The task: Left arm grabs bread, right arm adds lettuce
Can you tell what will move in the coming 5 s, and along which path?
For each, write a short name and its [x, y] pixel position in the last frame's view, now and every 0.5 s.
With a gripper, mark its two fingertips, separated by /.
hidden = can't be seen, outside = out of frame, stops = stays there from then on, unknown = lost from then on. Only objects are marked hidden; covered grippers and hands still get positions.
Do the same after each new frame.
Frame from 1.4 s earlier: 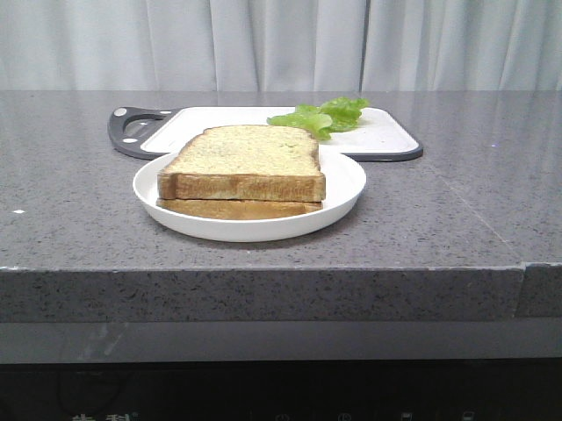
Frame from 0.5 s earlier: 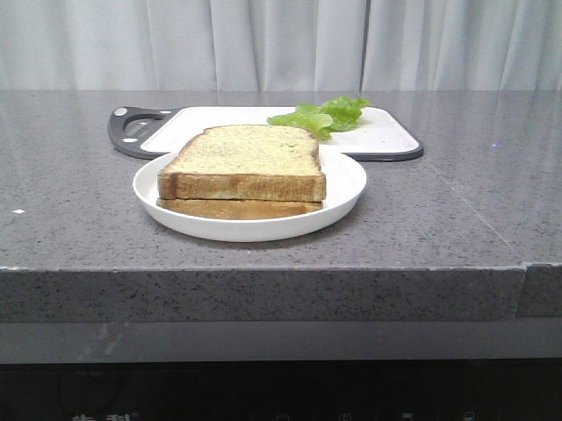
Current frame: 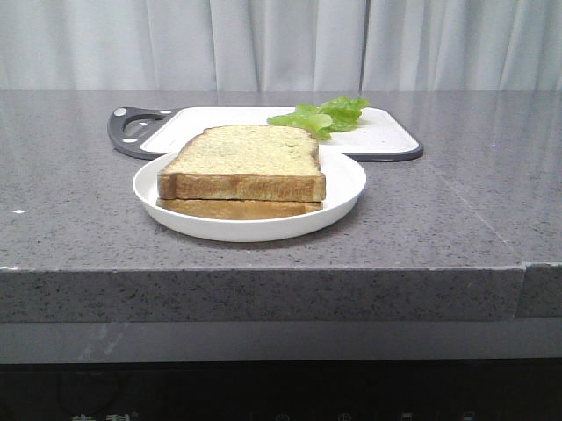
slice of bread: [244, 164] [244, 164] [244, 164] [244, 164] [244, 164] [244, 164] [244, 164] [244, 164] [236, 137] [226, 102] [174, 52]
robot's left gripper: outside outside outside outside [57, 79]/[98, 48] [154, 138]/[193, 114] [166, 144]/[200, 121] [171, 164]/[204, 143] [186, 155]/[194, 149] [188, 126]/[191, 124] outside

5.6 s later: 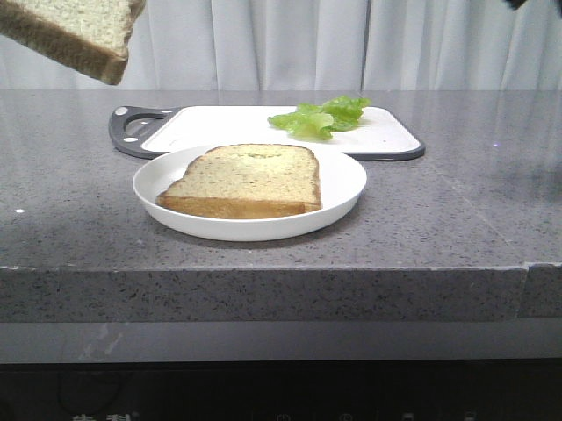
slice of bread: [54, 12] [53, 14] [50, 17] [50, 18] [50, 17] [50, 14] [49, 9] [49, 5] [101, 23] [170, 47] [238, 71]
green lettuce leaf: [321, 118] [321, 118] [321, 118] [308, 114] [284, 48] [266, 32] [257, 89] [258, 148] [272, 163] stops
robot's left gripper: outside outside outside outside outside outside outside outside outside outside [179, 31]/[181, 27]
robot's right gripper: outside/[554, 4] [399, 58]/[429, 78] [362, 90]/[385, 111] [319, 102]/[333, 115] [327, 49]/[331, 53] outside [277, 69]/[280, 75] [278, 112]/[293, 135] [341, 85]/[372, 107] outside outside

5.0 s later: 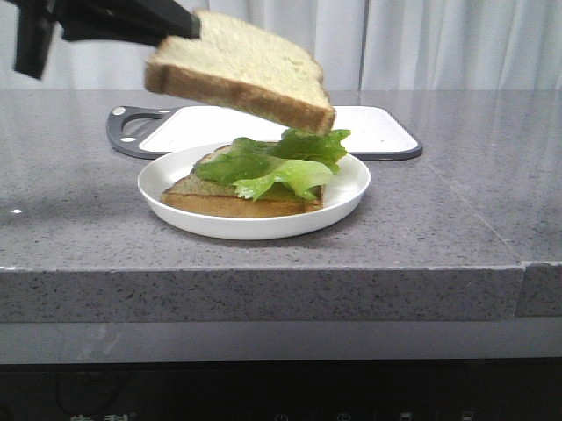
slice of bread: [241, 72] [247, 100] [253, 129] [256, 140] stops
robot's left gripper: [183, 37]/[185, 34] [199, 122]/[209, 104] [123, 93]/[155, 53] outside outside stops

